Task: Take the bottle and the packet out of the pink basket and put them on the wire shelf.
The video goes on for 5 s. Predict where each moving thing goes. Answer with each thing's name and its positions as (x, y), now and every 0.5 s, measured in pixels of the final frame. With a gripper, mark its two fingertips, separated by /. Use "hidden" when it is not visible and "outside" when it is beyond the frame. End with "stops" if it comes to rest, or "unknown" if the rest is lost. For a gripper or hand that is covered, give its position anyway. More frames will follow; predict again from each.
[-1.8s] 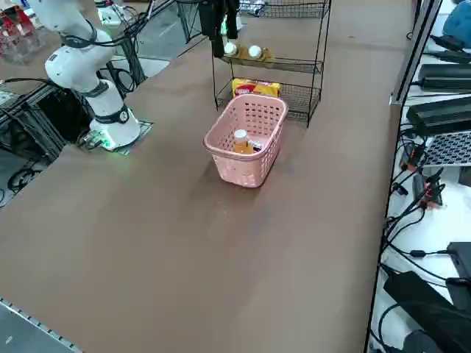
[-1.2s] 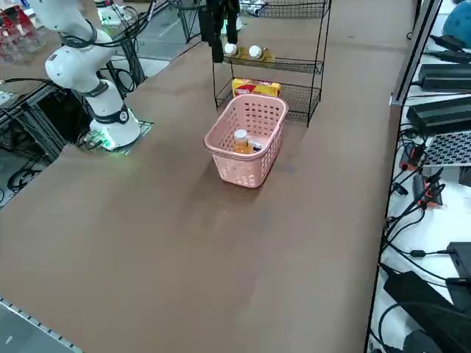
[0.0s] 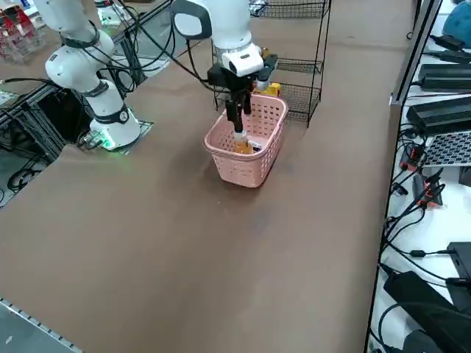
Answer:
yellow drink bottle with white cap: (243, 152) (243, 152) (243, 152) (243, 152) (244, 152) (244, 152) (245, 148) (247, 140) (251, 125) (261, 90) (282, 59)
gripper: (239, 132)/(247, 114) (238, 141)/(245, 125) (239, 146)/(245, 129) (239, 149)/(245, 133) (239, 151)/(244, 136) (239, 152)/(244, 138) (240, 151)/(244, 141) (241, 148)/(245, 138) (242, 119)/(247, 109) (254, 84)/(259, 72) (273, 56)/(277, 41)

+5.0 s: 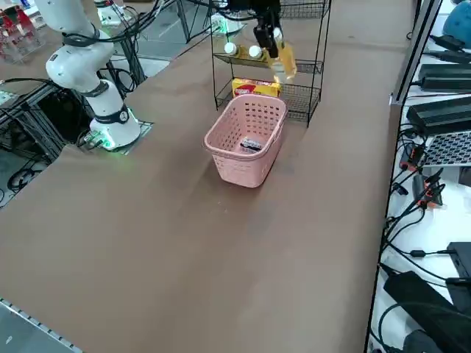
yellow drink bottle with white cap: (282, 59) (287, 49) (293, 40) (296, 35) (288, 40) (281, 46) (281, 49) (284, 52) (288, 54) stops
gripper: (273, 56)/(277, 41) (284, 38)/(287, 21) (289, 34)/(292, 16) (290, 34)/(293, 17) (285, 42)/(288, 26) (278, 50)/(281, 35) (278, 52)/(281, 37) (284, 56)/(287, 41) stops

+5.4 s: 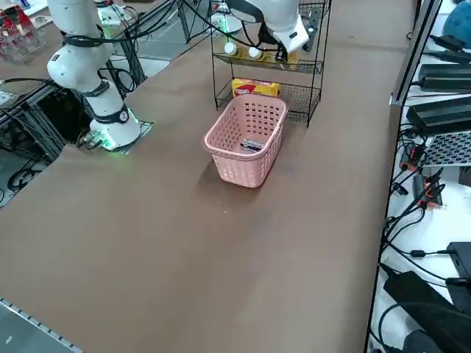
gripper: (285, 60)/(288, 45) (285, 60)/(288, 45) (285, 63)/(289, 43) (284, 65)/(290, 40) (285, 65)/(291, 40) (289, 67)/(294, 41) (277, 81)/(281, 54) (254, 106)/(260, 82) (245, 119)/(255, 99) (248, 128)/(260, 110) (248, 134)/(259, 117)

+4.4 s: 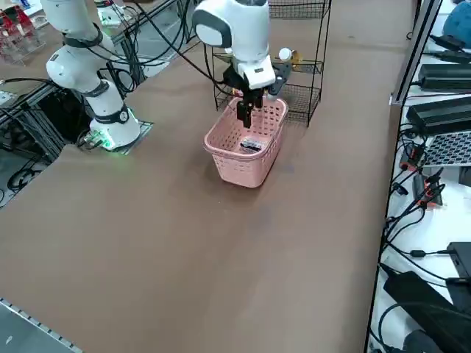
gripper: (247, 126)/(259, 108) (249, 132)/(260, 115) (244, 138)/(255, 121) (243, 141)/(253, 125) (244, 144)/(253, 128) (246, 146)/(254, 131) (246, 147)/(254, 133) (248, 149)/(255, 135) (249, 149)/(257, 135) stops

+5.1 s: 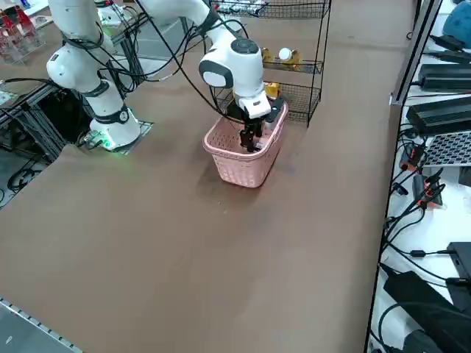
small white and dark packet: (251, 146) (251, 146) (251, 146) (251, 146) (251, 146) (251, 146) (251, 146) (252, 145) (253, 143) (254, 139) (254, 130)
gripper: (251, 151)/(259, 137) (251, 152)/(259, 138) (251, 153)/(259, 139) (251, 153)/(259, 139) (251, 154)/(258, 140) (250, 154)/(258, 140) (250, 154)/(258, 141) (252, 154)/(257, 143) (253, 152)/(257, 144) (253, 148)/(257, 140) (252, 136)/(257, 128)

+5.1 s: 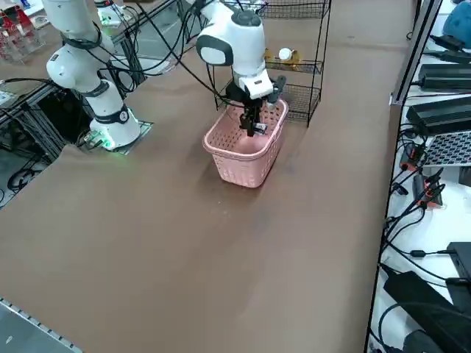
small white and dark packet: (253, 127) (249, 116) (250, 91) (251, 66) hidden hidden hidden hidden hidden hidden hidden
gripper: (251, 134)/(256, 126) (247, 123)/(251, 115) (246, 103)/(250, 95) (249, 75)/(252, 67) (257, 36)/(257, 29) (266, 5)/outside outside outside outside outside outside

